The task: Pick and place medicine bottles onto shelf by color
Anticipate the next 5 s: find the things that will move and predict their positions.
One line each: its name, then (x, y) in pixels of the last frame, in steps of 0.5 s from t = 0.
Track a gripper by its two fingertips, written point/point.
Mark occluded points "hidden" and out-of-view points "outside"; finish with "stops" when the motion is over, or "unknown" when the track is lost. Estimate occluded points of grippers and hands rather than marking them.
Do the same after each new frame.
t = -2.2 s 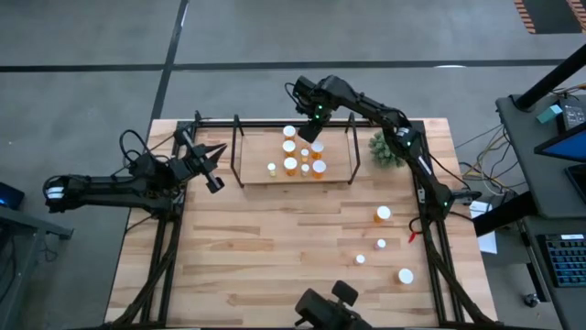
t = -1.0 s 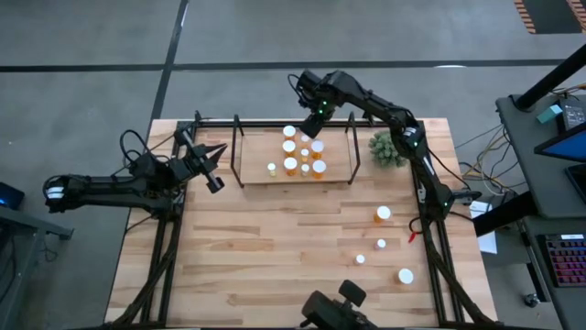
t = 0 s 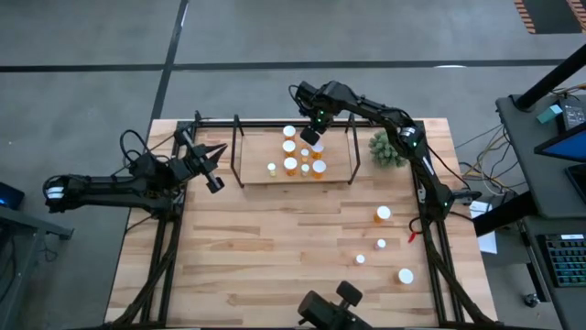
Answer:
robot's left gripper: (225, 145)/(226, 145) (225, 145)/(226, 145) (225, 145)/(226, 145) (225, 145)/(226, 145) (225, 145)/(226, 145) (226, 145)/(226, 145) (225, 167)/(225, 167) (246, 179)/(246, 179) (258, 199)/(258, 199) stops
robot's right gripper: (318, 130)/(318, 130) (318, 129)/(318, 129) (314, 131)/(314, 131) (316, 125)/(316, 125) (310, 127)/(310, 127) (308, 122)/(308, 122) (316, 198)/(316, 198) (362, 235)/(362, 235) (372, 256)/(372, 255) (367, 268)/(365, 255) (360, 265)/(359, 252)

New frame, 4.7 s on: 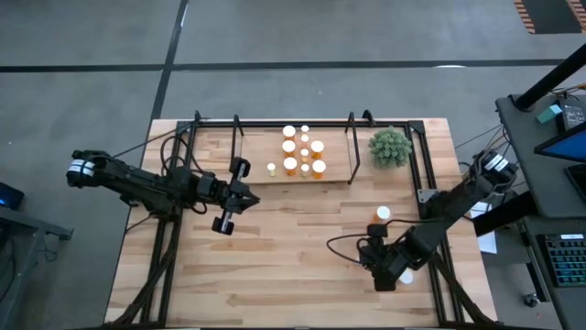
robot's right gripper: (365, 269)/(364, 255) (359, 264)/(359, 253) (360, 264)/(359, 257) (336, 235)/(336, 229) (331, 182)/(331, 175) (337, 169)/(337, 163) (332, 172)/(331, 166) stops

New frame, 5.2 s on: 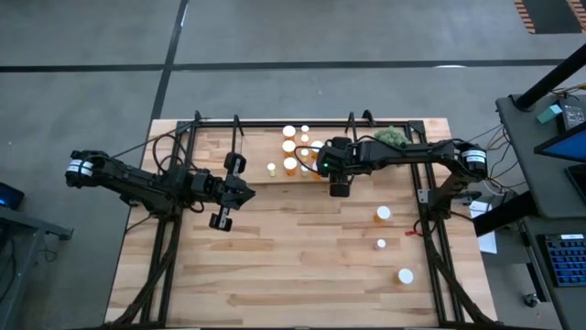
robot's left gripper: (253, 192)/(253, 193) (253, 192)/(253, 193) (256, 187)/(256, 187) (243, 176)/(243, 176) (241, 176)/(241, 176) (240, 176)/(240, 176) (236, 175)/(236, 175) stops

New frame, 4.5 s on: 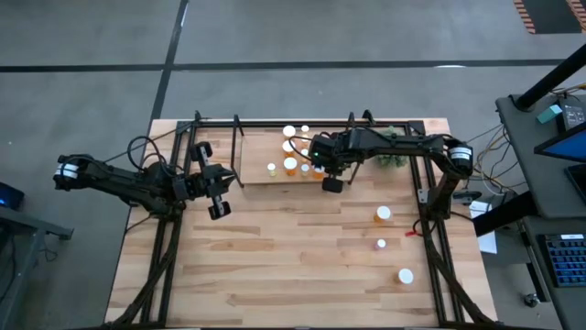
robot's right gripper: (328, 167)/(328, 167) (330, 167)/(330, 167) (333, 164)/(333, 164) (319, 200)/(319, 200) (325, 235)/(325, 235) (345, 230)/(345, 230) (365, 225)/(365, 225) (373, 229)/(379, 227) (377, 223)/(395, 216) (373, 216)/(391, 209) (371, 215)/(381, 211)

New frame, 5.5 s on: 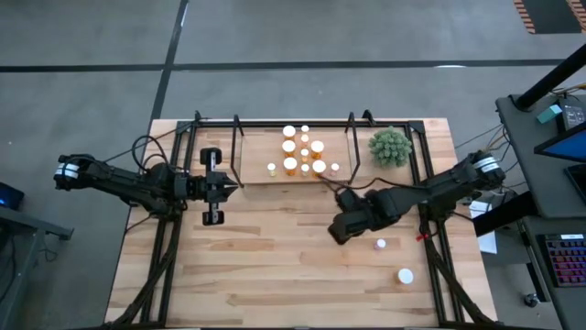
robot's right gripper: (340, 221)/(349, 214) (309, 186)/(316, 175) (306, 124)/(311, 115) (315, 125)/(319, 116) (313, 131)/(317, 123) (312, 134)/(317, 126) (313, 136)/(318, 129) (311, 136)/(318, 127) (312, 129)/(320, 120) (305, 165)/(310, 153) (328, 212)/(335, 202)

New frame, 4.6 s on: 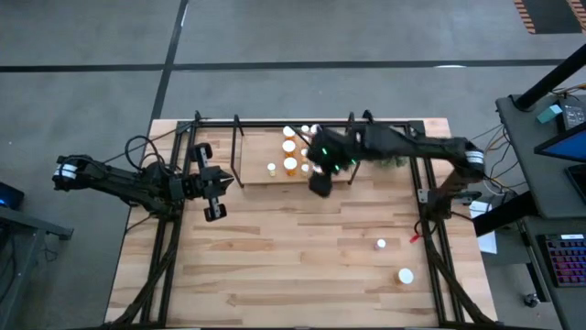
robot's right gripper: (309, 178)/(314, 165) (338, 223)/(346, 214) (376, 250)/(388, 242) (377, 250)/(387, 242) (374, 249)/(379, 245) (324, 210)/(327, 204) (330, 144)/(330, 138) (334, 143)/(334, 137) (333, 144)/(333, 138) (331, 148)/(334, 143) (334, 152)/(337, 147)

